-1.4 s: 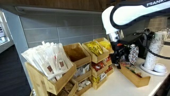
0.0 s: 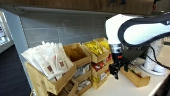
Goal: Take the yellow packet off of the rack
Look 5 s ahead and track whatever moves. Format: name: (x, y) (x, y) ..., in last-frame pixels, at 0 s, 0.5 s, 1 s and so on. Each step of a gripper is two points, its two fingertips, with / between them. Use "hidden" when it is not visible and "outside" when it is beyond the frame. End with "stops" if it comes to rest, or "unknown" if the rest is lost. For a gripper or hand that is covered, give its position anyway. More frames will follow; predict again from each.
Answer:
gripper: (126, 71)/(117, 78) (126, 71)/(117, 78) (126, 71)/(117, 78) (119, 79)/(108, 85) (113, 85)/(100, 89) (111, 84)/(98, 87) (105, 83)/(93, 85) (105, 82)/(93, 83) (105, 82)/(93, 82) (103, 82)/(93, 81) (98, 82)/(95, 81)

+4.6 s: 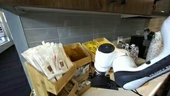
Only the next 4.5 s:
gripper: (102, 82)/(93, 81) (98, 82)/(95, 81) (99, 82)/(91, 80) (97, 82)/(93, 82) (95, 82)/(95, 82) (96, 81)/(96, 81) (103, 81)/(103, 81) (114, 83)/(114, 83) (117, 88)/(117, 88) (117, 89)/(114, 91)

